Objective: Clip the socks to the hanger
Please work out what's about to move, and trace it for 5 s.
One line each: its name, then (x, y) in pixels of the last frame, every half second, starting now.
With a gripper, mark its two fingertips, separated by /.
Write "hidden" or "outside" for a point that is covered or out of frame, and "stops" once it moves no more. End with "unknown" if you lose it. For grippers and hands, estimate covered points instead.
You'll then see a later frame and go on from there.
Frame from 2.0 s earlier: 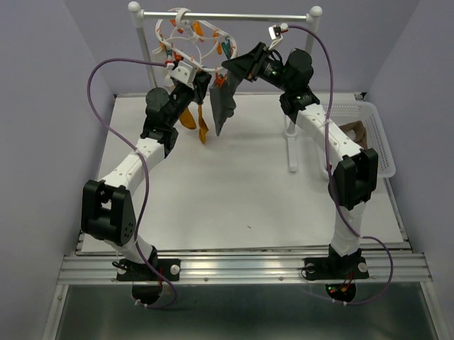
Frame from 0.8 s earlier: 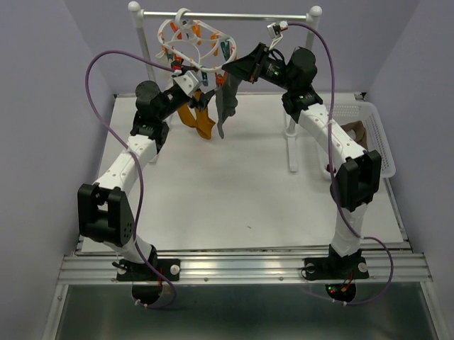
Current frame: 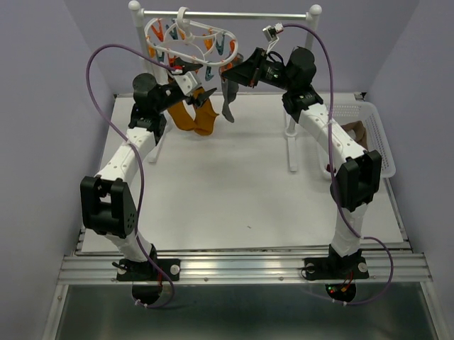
grey sock: (227, 98) (228, 103) (227, 99) (227, 99) (226, 101) (219, 105) (208, 111) (197, 117) (206, 106) (213, 106) (206, 107)
grey sock: (233, 78) (236, 85) (237, 79) (235, 81) (236, 83) (231, 89) (223, 98) (215, 108) (224, 97) (226, 93) (222, 98)
mustard sock with striped cuff: (204, 106) (203, 105) (208, 107) (204, 106) (203, 106) (198, 108) (190, 109) (181, 110) (191, 111) (190, 108) (188, 110)
mustard sock with striped cuff: (178, 103) (182, 101) (183, 100) (180, 98) (182, 98) (181, 99) (177, 100) (173, 100) (173, 94) stops
robot's left gripper: (203, 65)/(216, 88) (198, 60)/(214, 81) (196, 56)/(213, 76) (196, 58)/(213, 78) (196, 60)/(213, 80) (196, 62)/(213, 82) (182, 82)/(204, 102) (151, 96)/(180, 105) (134, 83)/(159, 75) (141, 71)/(161, 57) (160, 49)/(179, 37)
robot's right gripper: (222, 72)/(223, 72) (226, 65)/(230, 66) (233, 44)/(239, 47) (236, 47)/(244, 52) (235, 49)/(241, 53) (230, 48)/(234, 50) (212, 70)/(214, 71) (191, 96)/(193, 95) (233, 88)/(241, 87) (234, 54)/(245, 54) (226, 45)/(236, 45)

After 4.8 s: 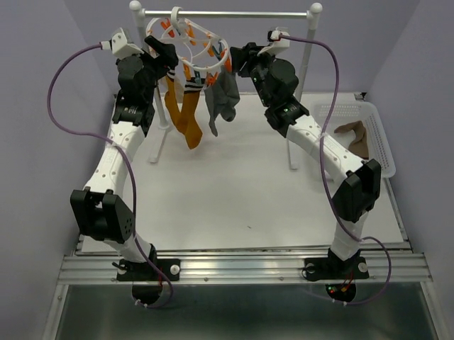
white oval clip hanger: (188, 45) (185, 41) (190, 40) (189, 43) (187, 50) (188, 48) (182, 48) (189, 45) (186, 48) (189, 46) (196, 39)
grey sock: (214, 107) (195, 108) (187, 105) (177, 105) (174, 117) (168, 105) (164, 110) (172, 104) (170, 115) (190, 108) (243, 92)
grey sock: (228, 94) (212, 104) (207, 106) (199, 109) (194, 118) (187, 114) (178, 117) (190, 110) (194, 117) (213, 103) (250, 80)
mustard sock with striped cuff: (192, 113) (182, 106) (182, 100) (185, 98) (160, 106) (192, 101) (160, 99) (193, 99) (175, 103) (184, 105) (213, 98)
mustard sock with striped cuff: (174, 100) (171, 90) (177, 87) (181, 86) (158, 96) (182, 87) (165, 86) (186, 84) (173, 88) (187, 94) (189, 98)
white sock: (165, 74) hidden hidden hidden (186, 65) hidden hidden (210, 71) (188, 68) (169, 54) (165, 78)
robot's left gripper: (152, 58)/(172, 45) (172, 49)/(190, 39) (180, 39)/(197, 35) (177, 45)/(196, 43) (150, 38)/(176, 39) (141, 59)/(168, 59) (139, 66)/(166, 65) (138, 80)/(164, 76) (128, 99)/(151, 89) (141, 82)/(162, 70) (216, 69)/(238, 66)
robot's right gripper: (232, 46)/(243, 47) (210, 57)/(217, 55) (203, 66)/(209, 64) (199, 75)/(204, 73) (186, 83)/(190, 79) (177, 76)/(183, 73) (158, 87)/(165, 82) (182, 101)/(194, 96) (227, 103)/(251, 97) (246, 108)/(272, 106) (251, 111)/(277, 110)

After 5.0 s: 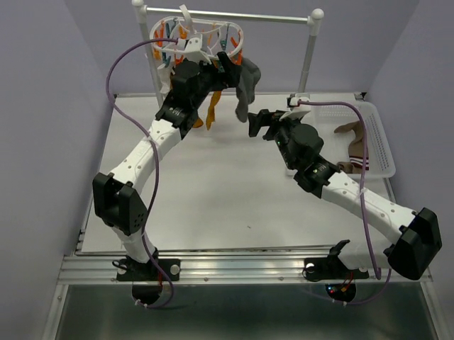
white oval clip hanger: (196, 39) (196, 40) (194, 42) (193, 42) (199, 39) (207, 38) (222, 38) (216, 42) (209, 48) stops
grey sock: (243, 92) (223, 103) (207, 109) (193, 111) (198, 108) (202, 104) (219, 107) (203, 111) (184, 110) (173, 96) (174, 96)
grey sock: (250, 80) (235, 87) (224, 101) (215, 109) (212, 111) (216, 109) (232, 111) (219, 116) (198, 115) (188, 103) (193, 100)
mustard sock with striped cuff: (214, 98) (212, 112) (204, 112) (192, 108) (187, 103) (201, 95) (217, 105) (196, 107) (189, 104) (201, 95) (199, 97)
mustard sock with striped cuff: (189, 98) (190, 101) (188, 96) (184, 91) (189, 87) (199, 80) (214, 84) (201, 86) (200, 84) (211, 81) (208, 84)
white sock: (165, 78) (162, 76) (166, 63) (170, 51) (197, 44) (213, 40) (227, 42) (218, 55) (221, 67) (233, 70) (233, 73)
robot's left gripper: (216, 69)/(239, 66) (193, 82)/(218, 80) (127, 123)/(150, 108) (117, 137)/(139, 119) (126, 133)/(148, 116) (133, 129)/(155, 114) (137, 126)/(160, 112) (138, 126)/(161, 112) (141, 125)/(164, 112) (136, 126)/(159, 111) (130, 127)/(152, 112)
robot's right gripper: (251, 111)/(277, 110) (252, 105)/(277, 105) (234, 61)/(255, 65) (208, 60)/(220, 59) (200, 69)/(201, 69) (210, 64)/(211, 65) (228, 63)/(229, 64) (224, 70)/(227, 71) (193, 90)/(199, 89) (176, 86)/(183, 85) (167, 78)/(181, 77)

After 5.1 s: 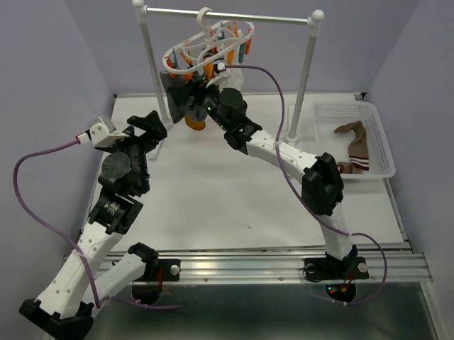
white oval clip hanger: (208, 47) (210, 46) (205, 43) (195, 40) (197, 43) stops
grey sock: (175, 97) (190, 104) (185, 102) (168, 90) (175, 80) (179, 76) (176, 81) (172, 97) (177, 100) (176, 102) (170, 96)
grey sock: (194, 100) (201, 107) (192, 106) (171, 94) (171, 81) (170, 79) (169, 91) (165, 95) (168, 99) (168, 100) (163, 98)
mustard sock with striped cuff: (198, 98) (200, 93) (195, 91) (188, 91) (192, 89) (195, 88) (196, 87) (186, 91) (192, 96) (186, 95) (190, 93)
white sock: (233, 74) (228, 75) (224, 75) (223, 77) (224, 91) (228, 95) (235, 84) (230, 82) (230, 74) (231, 76) (228, 86)
robot's left gripper: (132, 125)/(155, 111) (179, 94)/(203, 87) (186, 72)/(209, 63) (157, 64)/(179, 52) (150, 62)/(172, 51) (149, 58)/(171, 48) (147, 59)/(170, 51) (151, 67)/(174, 59) (150, 72)/(173, 65) (154, 70)/(176, 63) (154, 70)/(176, 62)
robot's right gripper: (168, 87)/(186, 85) (214, 95)/(238, 93) (254, 86)/(278, 91) (250, 87)/(273, 91) (240, 82)/(265, 80) (237, 77)/(262, 74) (239, 83)/(265, 78) (237, 89)/(262, 83) (211, 100)/(229, 88) (205, 74)/(226, 67) (206, 73)/(227, 65)

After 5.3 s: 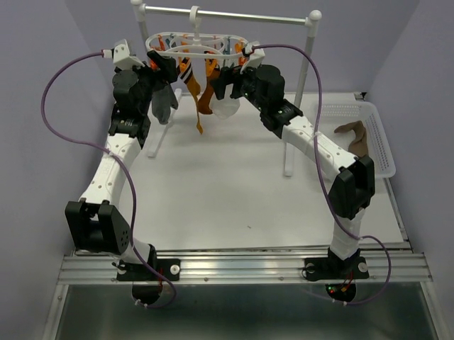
brown sock with striped cuff: (356, 144) (356, 144) (356, 144) (356, 144) (356, 144) (356, 144) (356, 144) (355, 143) (344, 142) (277, 131) (210, 120)
grey sock: (167, 92) (178, 81) (175, 83) (177, 83) (175, 84) stops
grey sock: (161, 97) (172, 86) (166, 88) (169, 88) (167, 88) stops
mustard sock with striped cuff: (192, 92) (192, 81) (196, 87) (193, 84) (196, 86) (196, 87) (196, 86) (196, 85) (196, 84) stops
mustard sock with striped cuff: (209, 86) (217, 80) (213, 84) (215, 84) (215, 85) (214, 85) (214, 84) stops
white sock: (227, 91) (238, 84) (232, 89) (234, 88) (235, 88) (235, 88) (235, 87) (235, 86) (235, 85) (233, 83) (232, 82)
robot's left gripper: (151, 68)/(173, 60) (147, 64)/(170, 56) (143, 66)/(166, 58) (138, 75)/(162, 67) (134, 81)/(159, 72) (134, 86)/(158, 78) (133, 88)/(157, 79) (131, 92)/(154, 83) (131, 92)/(155, 83) (134, 92)/(157, 84) (129, 96)/(152, 86)
robot's right gripper: (211, 80)/(233, 73) (214, 77)/(237, 70) (218, 72)/(241, 67) (218, 73)/(240, 67) (245, 121)/(268, 118) (305, 137)/(325, 149) (333, 120)/(351, 134) (344, 124)/(353, 131) (347, 118)/(347, 118) (289, 106)/(289, 106) (210, 113)/(210, 113)

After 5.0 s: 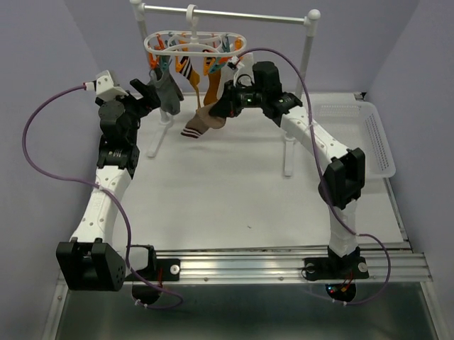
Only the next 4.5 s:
brown sock with striped cuff: (206, 120) (224, 166) (239, 162) (251, 146) (239, 168) (233, 176) (233, 175) (233, 179) (233, 185) (233, 188)
robot's left gripper: (129, 96)/(152, 86) (126, 97)/(149, 86) (134, 97)/(156, 88) (137, 98)/(159, 89) (141, 94)/(162, 86) (142, 89)/(163, 80) (142, 85)/(164, 77) (144, 85)/(166, 78) (145, 85)/(167, 78) (141, 86)/(163, 79)
robot's right gripper: (210, 113)/(210, 113) (230, 177)/(230, 177) (243, 166)/(243, 166) (250, 124)/(250, 124) (218, 177)/(219, 177) (208, 183)/(218, 176) (231, 163)/(248, 154) (233, 179)/(250, 167) (233, 171)/(252, 158) (216, 137)/(235, 122)

